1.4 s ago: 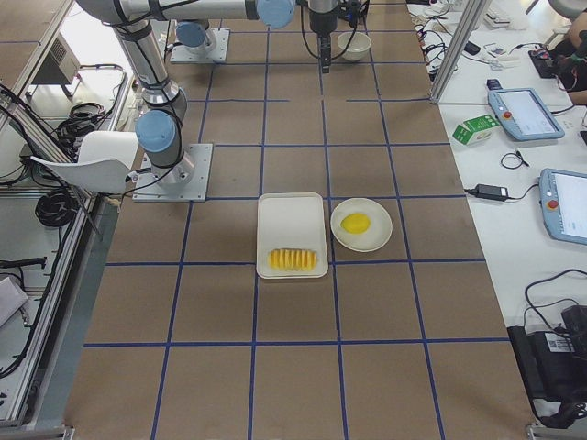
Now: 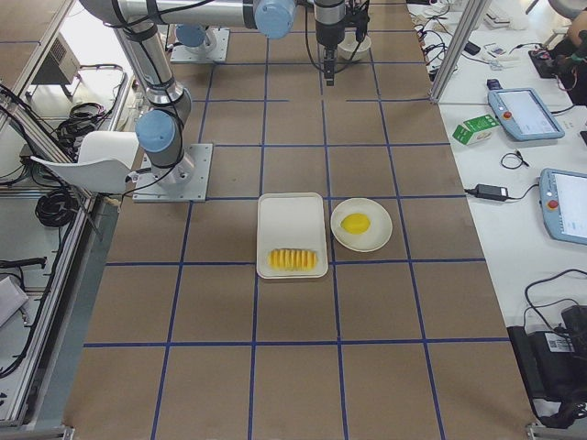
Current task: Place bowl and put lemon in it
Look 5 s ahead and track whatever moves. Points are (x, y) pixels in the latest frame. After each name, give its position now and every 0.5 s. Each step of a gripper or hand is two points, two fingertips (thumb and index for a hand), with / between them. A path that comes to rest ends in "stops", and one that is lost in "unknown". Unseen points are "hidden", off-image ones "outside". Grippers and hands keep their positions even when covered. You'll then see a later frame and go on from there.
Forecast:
yellow lemon: (356, 223) (356, 223) (356, 223) (356, 223) (356, 223) (356, 223) (355, 223) (353, 219) (340, 190) (327, 162) (320, 133)
human hand: outside outside outside (548, 47)/(541, 45) (528, 15)/(521, 16) (522, 17)/(515, 18) (520, 20)/(512, 22) (517, 23)/(509, 26) (502, 35)/(495, 37) (488, 47)/(481, 48) (491, 54)/(484, 54)
robot's right gripper: (333, 65)/(331, 85) (337, 110)/(337, 133) (337, 161)/(341, 187) (349, 190)/(354, 216) (358, 201)/(365, 225) (359, 210)/(366, 233) (357, 215)/(363, 236) (358, 219)/(362, 234) (358, 200)/(362, 215) (336, 153)/(341, 169) (328, 123)/(332, 138)

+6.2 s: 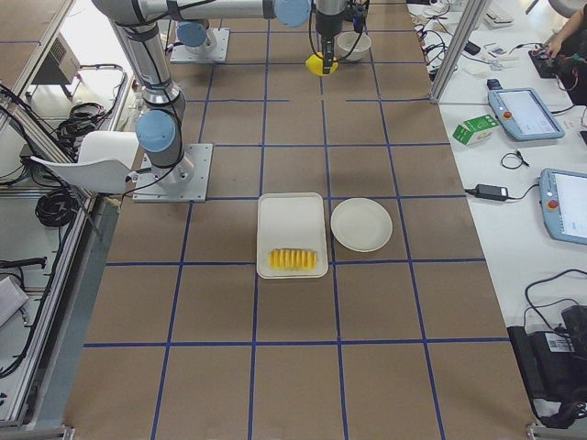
white bowl: (353, 46) (353, 46) (353, 46) (353, 46) (352, 45) (354, 49) (357, 53) (347, 72) (337, 89) (334, 91) (331, 93)
robot's left gripper: outside/(323, 2) outside/(342, 10) (346, 14)/(348, 24) (349, 30)/(351, 40) (349, 41)/(349, 41) (352, 41)/(352, 41) (356, 46)/(356, 46) (346, 71)/(346, 71) (333, 84)/(333, 84) (332, 85)/(332, 85) (333, 69)/(335, 78)

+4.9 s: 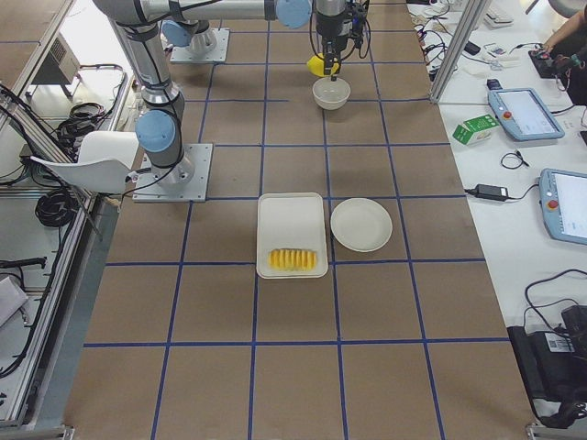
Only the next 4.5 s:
yellow lemon: (323, 64) (325, 68) (327, 72) (328, 78) (328, 90) (330, 95) stops
robot's left gripper: (332, 74)/(334, 81) (334, 39)/(338, 51) (328, 11)/(330, 23) (323, 3)/(325, 14) (318, 2)/(321, 13) (319, 4)/(322, 16) (320, 3)/(323, 14) outside/(318, 9) outside outside
robot's right gripper: (326, 63)/(327, 74) (329, 66)/(329, 78) (332, 65)/(332, 75) (332, 77)/(332, 87) (329, 93)/(329, 103) (333, 84)/(334, 100) (329, 56)/(329, 73) (311, 41)/(310, 57) (319, 49)/(318, 67) (321, 54)/(321, 72)

